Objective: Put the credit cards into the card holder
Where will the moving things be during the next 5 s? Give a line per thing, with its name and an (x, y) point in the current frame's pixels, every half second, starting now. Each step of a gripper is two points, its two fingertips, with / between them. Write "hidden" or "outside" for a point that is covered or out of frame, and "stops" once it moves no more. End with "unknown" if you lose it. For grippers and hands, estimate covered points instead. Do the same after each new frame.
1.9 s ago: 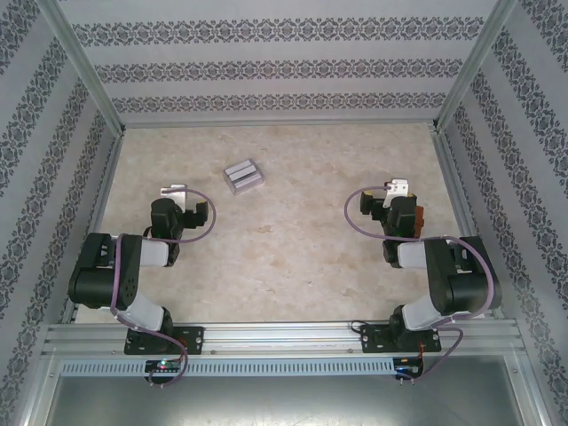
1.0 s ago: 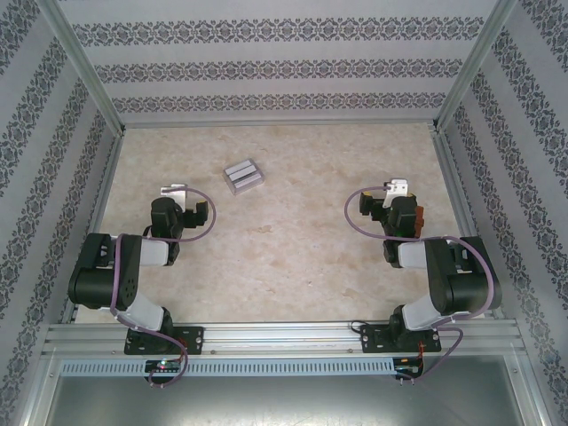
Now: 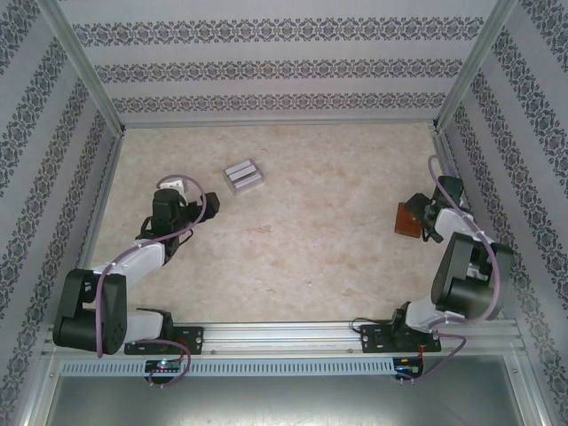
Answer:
brown leather card holder: (409, 220) (405, 220) (398, 214) (392, 208) (389, 203) (368, 199) (324, 208) (300, 217) (293, 220) stops
robot's left gripper: (187, 203)/(213, 197) (190, 202)/(216, 197) (192, 206)/(216, 200) (194, 208)/(218, 203) (194, 206)/(218, 200) (206, 204)/(230, 202) (259, 216)/(280, 228) (275, 224)/(289, 241) (278, 225)/(289, 240) (281, 234)/(281, 234) (281, 236)/(282, 236)
robot's right gripper: (413, 208)/(434, 229) (399, 215)/(415, 227) (395, 215)/(403, 222) (391, 211)/(396, 218) (391, 211)/(391, 212) (382, 203)/(382, 204) (325, 217)/(325, 218) (308, 220)/(308, 220) (298, 224)/(298, 224) (294, 224)/(294, 224) (299, 215)/(306, 227)

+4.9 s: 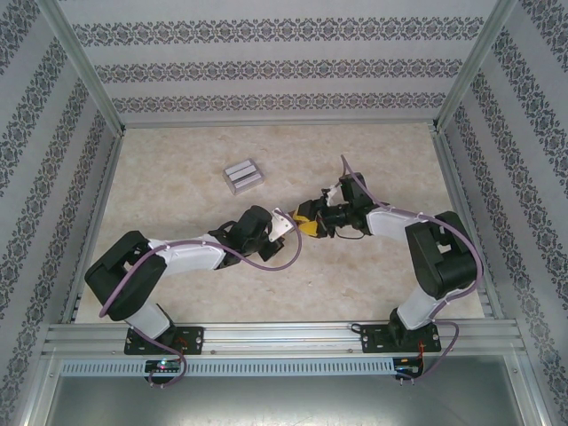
brown leather card holder: (292, 221) (292, 220) (292, 217) (297, 216) (299, 222) (295, 227) (292, 229) (289, 232) (288, 233) (288, 232) (288, 227)
robot's left gripper: (281, 236)/(281, 236) (283, 235)/(283, 235) (283, 234)/(285, 237) (266, 215)/(286, 231) (280, 220)/(288, 229) (283, 222)/(287, 227) (285, 225)/(285, 226) (279, 222)/(280, 222) (279, 225)/(279, 225) (278, 223)/(278, 223) (279, 219)/(280, 219)
robot's right gripper: (294, 217)/(300, 227) (300, 217)/(307, 231) (291, 219)/(293, 223) (299, 209)/(301, 209) (303, 224)/(304, 223) (299, 235)/(300, 234) (295, 236)/(300, 229) (291, 226)/(302, 217) (287, 229)/(299, 223) (283, 234)/(295, 227) (294, 228)/(298, 226)

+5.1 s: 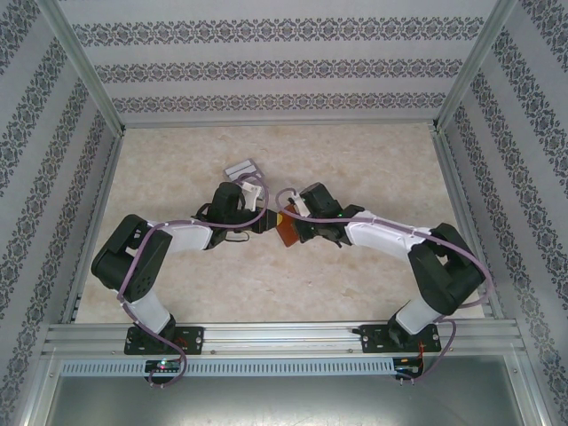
brown leather card holder: (288, 225) (289, 228) (298, 231) (314, 236) (333, 239) (316, 237) (294, 231) (280, 225) (292, 222) stops
robot's left gripper: (280, 218)/(280, 218) (279, 221)/(279, 221) (277, 222)/(287, 225) (280, 226)/(290, 228) (284, 232)/(291, 232) (278, 227)/(286, 227) (277, 226)/(284, 226) (263, 223)/(272, 223) (262, 222)/(272, 222) (271, 223)/(271, 223) (266, 220)/(266, 220)
robot's right gripper: (297, 225)/(299, 224) (311, 222)/(312, 222) (312, 229)/(312, 229) (313, 228)/(314, 228) (328, 234)/(329, 235) (306, 224)/(307, 224) (317, 234)/(318, 234) (298, 218)/(299, 219) (325, 239)/(326, 239) (327, 244)/(328, 244) (332, 228)/(342, 233)

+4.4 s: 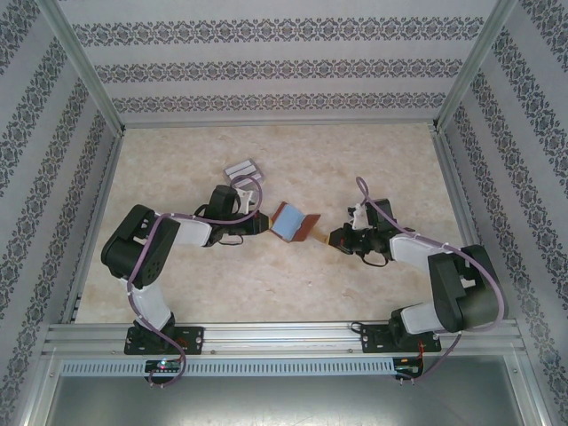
robot's left gripper: (271, 223)/(271, 223) (269, 223)/(269, 223) (263, 212)/(263, 212) (263, 215)/(263, 215) (264, 216)/(264, 216) (265, 217)/(265, 218) (264, 218)/(265, 218) (264, 218)/(264, 218) (263, 218)/(263, 218) (264, 220)/(264, 220) (264, 225)/(275, 223)
robot's right gripper: (327, 242)/(327, 242) (328, 233)/(337, 237) (301, 210)/(314, 217) (275, 221)/(290, 229) (269, 217)/(283, 225) (270, 216)/(284, 225) (268, 215)/(282, 225) (275, 221)/(285, 227) (284, 217)/(294, 224) (284, 215)/(291, 221) (282, 214)/(289, 220)

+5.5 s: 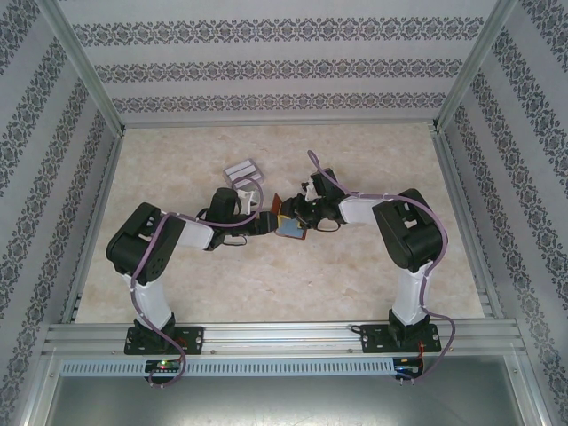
brown leather card holder: (289, 219) (289, 219) (289, 219) (289, 219) (286, 220) (280, 227) (269, 242) (265, 244) (260, 245) stops
robot's left gripper: (271, 224)/(281, 223) (277, 225)/(278, 225) (277, 226)/(278, 226) (275, 224)/(281, 223) (259, 217)/(270, 216) (220, 206)/(239, 202) (204, 211)/(226, 205) (197, 218)/(220, 210) (189, 220)/(211, 210) (188, 217)/(208, 206) (195, 219)/(214, 208)
robot's right gripper: (279, 214)/(287, 221) (274, 212)/(283, 220) (286, 214)/(297, 221) (289, 203)/(297, 205) (279, 216)/(293, 218) (276, 224)/(292, 223) (265, 248)/(282, 241) (251, 246)/(268, 243) (248, 249)/(265, 245) (239, 254)/(260, 246) (252, 253)/(279, 239)

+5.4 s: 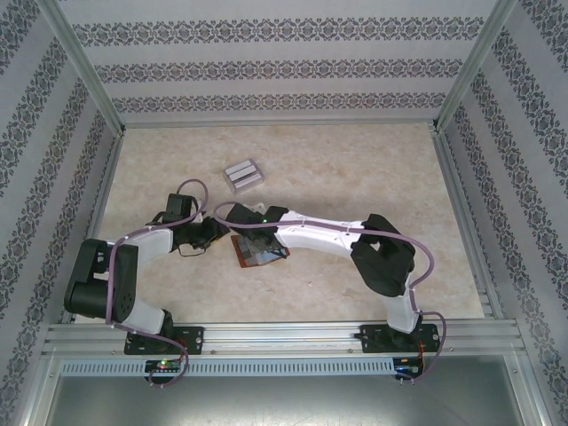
robot's left gripper: (222, 236)/(229, 231) (223, 245)/(226, 243) (239, 259)/(240, 258) (245, 256)/(245, 255) (244, 254)/(245, 253) (213, 238)/(219, 233) (206, 195)/(217, 188) (227, 177)/(243, 173) (251, 177)/(268, 179) (243, 177)/(257, 182) (252, 179)/(259, 181)
robot's right gripper: (251, 246)/(280, 235) (256, 245)/(275, 241) (259, 245)/(275, 242) (260, 252)/(280, 247) (254, 252)/(278, 245) (252, 251)/(277, 243) (252, 235)/(281, 226) (302, 204)/(334, 202) (327, 201)/(356, 207) (325, 200)/(354, 206) (322, 204)/(351, 211)

